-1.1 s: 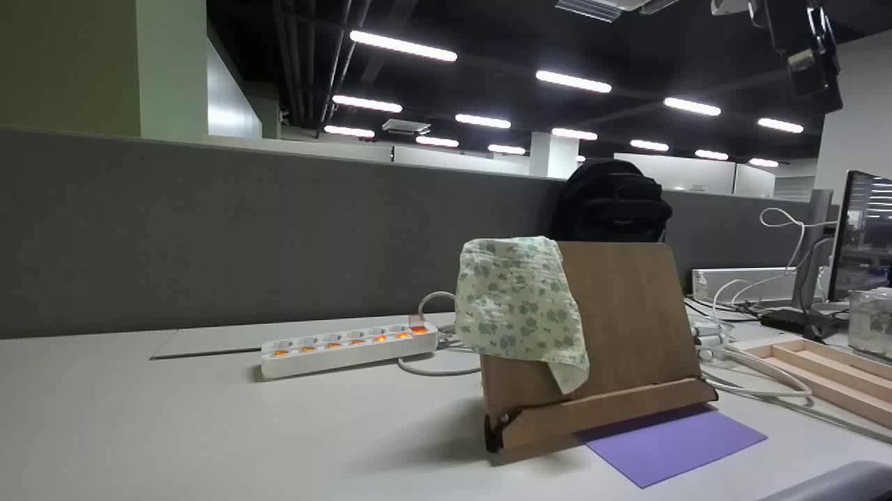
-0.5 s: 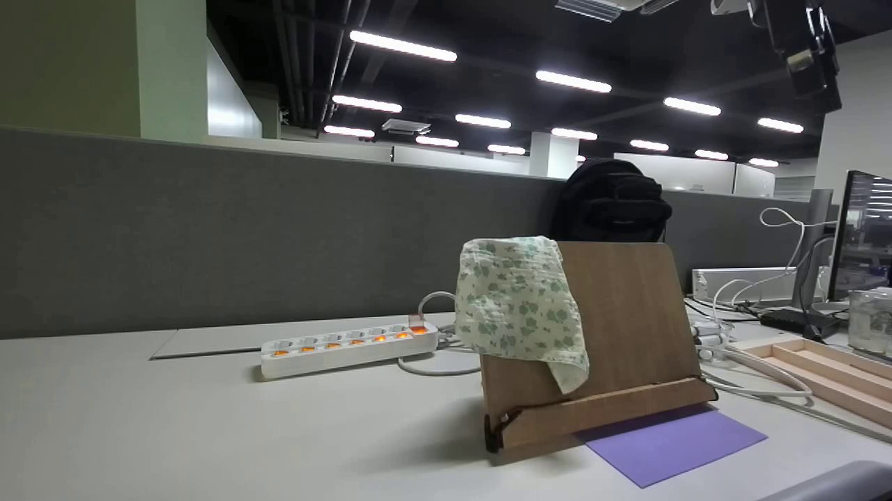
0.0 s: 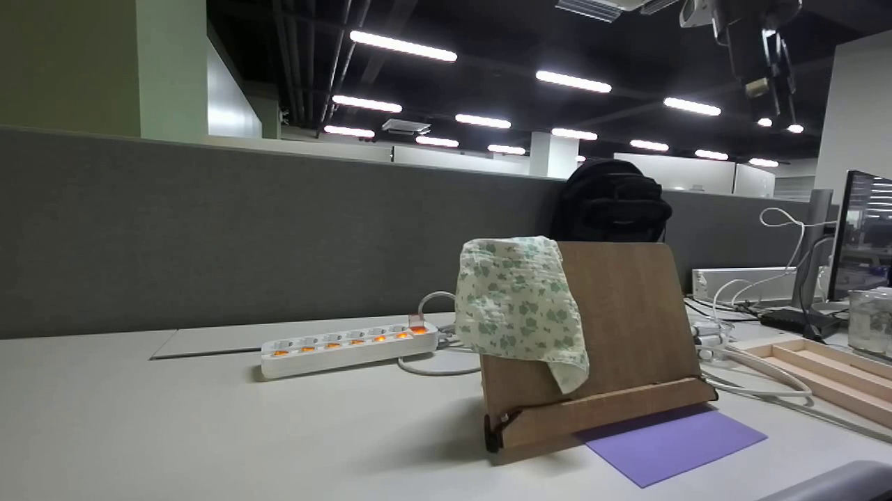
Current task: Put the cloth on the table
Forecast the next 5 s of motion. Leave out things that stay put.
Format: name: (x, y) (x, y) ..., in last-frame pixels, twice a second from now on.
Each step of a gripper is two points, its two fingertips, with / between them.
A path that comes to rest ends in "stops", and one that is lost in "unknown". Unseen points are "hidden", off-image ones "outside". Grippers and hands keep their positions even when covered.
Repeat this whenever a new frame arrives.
green floral cloth: (521, 306) (521, 306) (521, 306) (521, 306) (521, 306) (511, 304) (437, 291) (394, 338) (372, 387) (361, 426) (348, 449)
black robot gripper: (764, 122)/(790, 131) (653, 182)/(681, 177) (577, 237)/(616, 231) (554, 252)/(585, 248) (531, 267)/(553, 264) (518, 262)/(529, 258) (444, 245)/(452, 240) (405, 285)/(413, 281) (383, 331)/(392, 326) (376, 357)/(393, 349) (369, 362)/(397, 349)

